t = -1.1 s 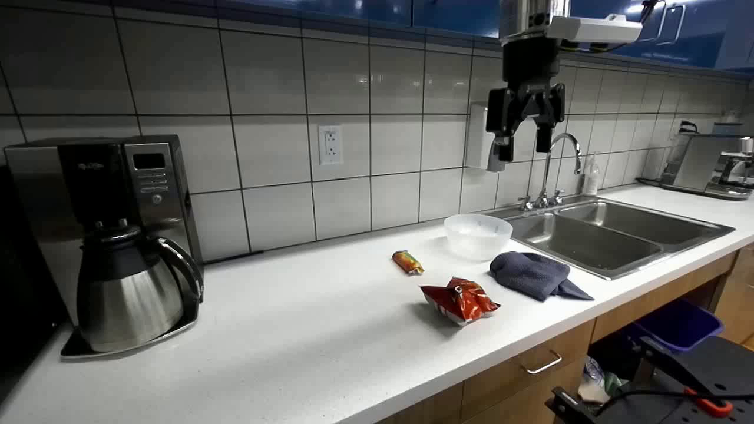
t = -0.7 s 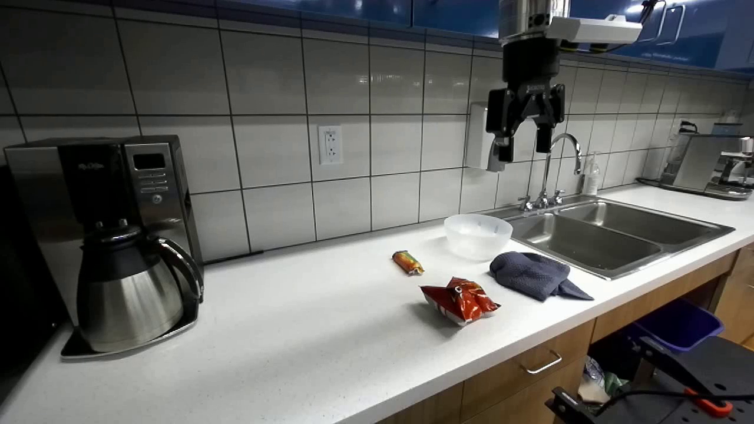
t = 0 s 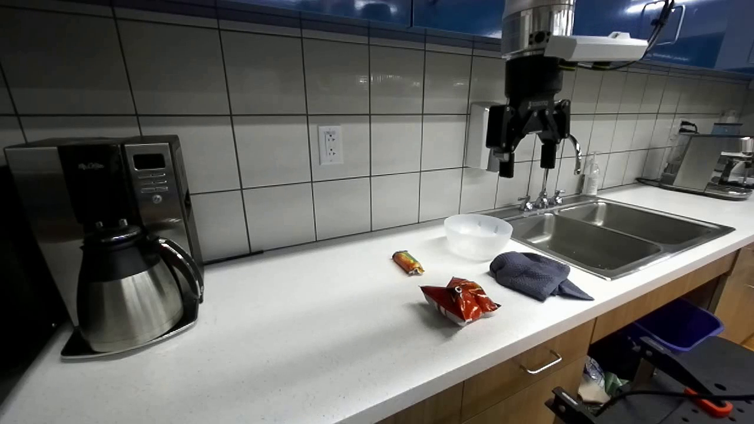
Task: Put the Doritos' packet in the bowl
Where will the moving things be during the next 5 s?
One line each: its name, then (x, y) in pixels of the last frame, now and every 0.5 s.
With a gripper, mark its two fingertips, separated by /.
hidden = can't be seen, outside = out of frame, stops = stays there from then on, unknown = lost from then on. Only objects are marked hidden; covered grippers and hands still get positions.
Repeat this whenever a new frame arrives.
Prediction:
red Doritos packet: (459, 302) (459, 302) (459, 302) (459, 302) (459, 302) (459, 302) (459, 302) (459, 301) (450, 292) (436, 274) (441, 251)
gripper: (544, 168)/(509, 177) (544, 201)/(497, 208) (527, 236)/(476, 237) (513, 250)/(466, 246) (498, 263)/(454, 257) (481, 284)/(440, 276) (481, 297)/(446, 290) (468, 295)/(454, 292) (455, 285)/(454, 285) (438, 265)/(438, 265) (440, 239)/(440, 239)

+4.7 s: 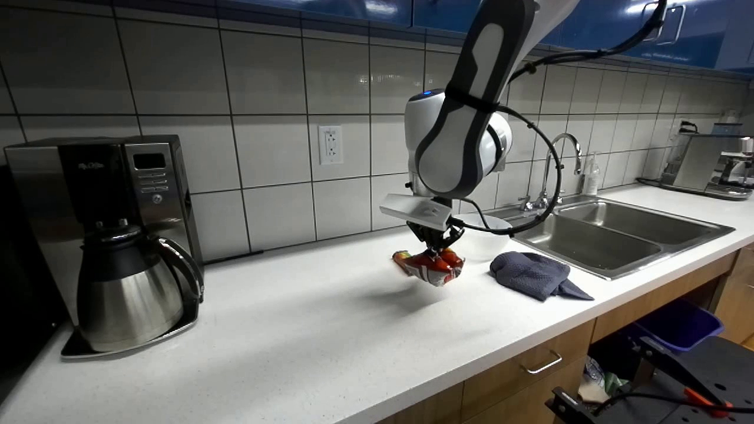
red Doritos packet: (431, 266) (446, 244) (459, 224) (471, 218) (483, 221) (490, 230) (490, 238) stops
gripper: (436, 257)/(435, 257) (446, 233)/(446, 233) (463, 217)/(462, 217) (475, 208)/(474, 208) (487, 213)/(487, 213) (494, 221)/(493, 221) (496, 222)/(482, 215) (493, 216)/(471, 205) (478, 213)/(452, 202) (471, 215)/(439, 205) (472, 215)/(433, 208)

